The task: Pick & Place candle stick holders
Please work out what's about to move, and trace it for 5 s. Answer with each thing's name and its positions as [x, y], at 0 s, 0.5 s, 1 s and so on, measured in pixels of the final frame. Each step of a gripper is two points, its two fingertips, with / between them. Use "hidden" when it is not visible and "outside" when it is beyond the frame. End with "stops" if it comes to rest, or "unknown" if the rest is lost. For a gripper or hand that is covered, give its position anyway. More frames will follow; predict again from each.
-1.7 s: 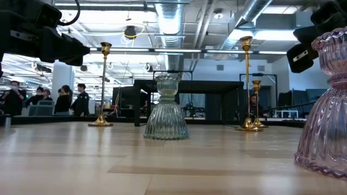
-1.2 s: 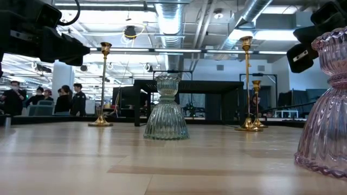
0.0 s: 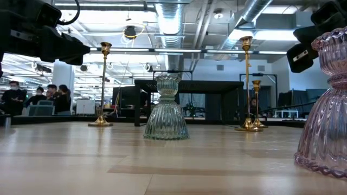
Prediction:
robot's left gripper: [89, 50]/[88, 50] [89, 47]/[89, 47] [90, 46]/[89, 46] [90, 45]/[89, 45] [101, 65]/[101, 65] [98, 66]/[98, 66] [95, 68]/[95, 68] [97, 69]/[100, 69] [100, 74]/[107, 77] [102, 72]/[109, 73] [107, 74]/[111, 74]

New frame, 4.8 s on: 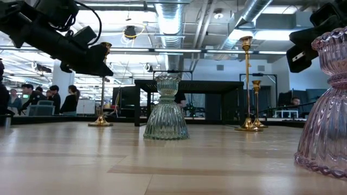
medium gold candlestick holder: [102, 84] [103, 84] [104, 83] [111, 66] [126, 20] [145, 34] [164, 49] [172, 55] stops
robot's left gripper: [105, 74]/[111, 75] [109, 74]/[111, 74] [110, 74]/[110, 74] [116, 56]/[116, 56] [129, 12]/[129, 11] [165, 30]/[165, 29] [172, 46]/[172, 45] [173, 47]/[174, 47] stops

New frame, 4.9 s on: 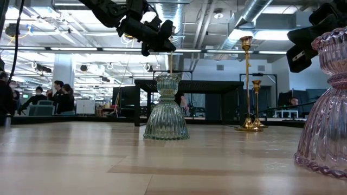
robot's left gripper: [174, 50]/[175, 49] [177, 62]/[179, 60] [173, 49]/[177, 46] [162, 35]/[166, 32] [147, 20]/[148, 18] [139, 16]/[139, 16] [122, 25]/[122, 25] [117, 31]/[117, 31] stops
robot's right gripper: [288, 36]/[288, 36] [288, 35]/[288, 35] [289, 35]/[289, 35] [289, 35]/[289, 35] [288, 36]/[288, 36] [278, 41]/[278, 41] [278, 41]/[278, 41] [272, 49]/[271, 50] [265, 53]/[263, 60] [258, 60]/[259, 67] [251, 61]/[253, 67]

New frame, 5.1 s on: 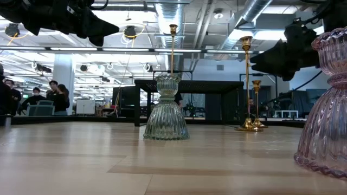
tall gold candlestick holder: [248, 84] [248, 84] [247, 84] [243, 72] [231, 44] [216, 29] [203, 45] [203, 53] [203, 56] stops
robot's right gripper: [250, 60]/[251, 67] [241, 66]/[243, 71] [242, 68]/[242, 68] [241, 62]/[241, 62] [223, 17]/[223, 17] [214, 15]/[214, 15] [199, 33]/[199, 33] [201, 43]/[201, 43] [199, 50]/[199, 50] [201, 48]/[201, 49] [200, 50]/[203, 56]

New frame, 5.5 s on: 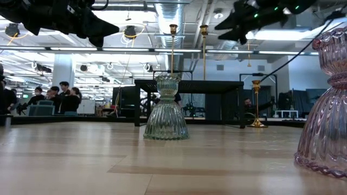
robot's right gripper: [215, 29]/[218, 37] [240, 20]/[240, 32] [254, 28]/[253, 37] [263, 38]/[262, 42] [252, 46]/[252, 48] [258, 20]/[258, 20] [263, 32]/[263, 32] [265, 64]/[265, 64] [268, 84]/[268, 84] [269, 85]/[272, 87] [263, 87]/[270, 90]

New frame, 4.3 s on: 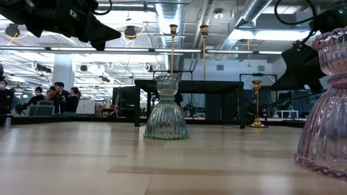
short gold candlestick holder: [257, 104] [257, 104] [257, 104] [257, 104] [257, 102] [257, 98] [257, 94] [260, 74] [248, 44] [216, 41] [195, 46]
robot's right gripper: [271, 88]/[271, 88] [266, 82]/[273, 86] [261, 89]/[268, 92] [254, 94]/[262, 97] [250, 95]/[259, 98] [245, 96]/[250, 98] [249, 91]/[249, 91] [257, 69]/[257, 69] [244, 38]/[244, 38] [213, 35]/[213, 35] [189, 43]/[189, 43]

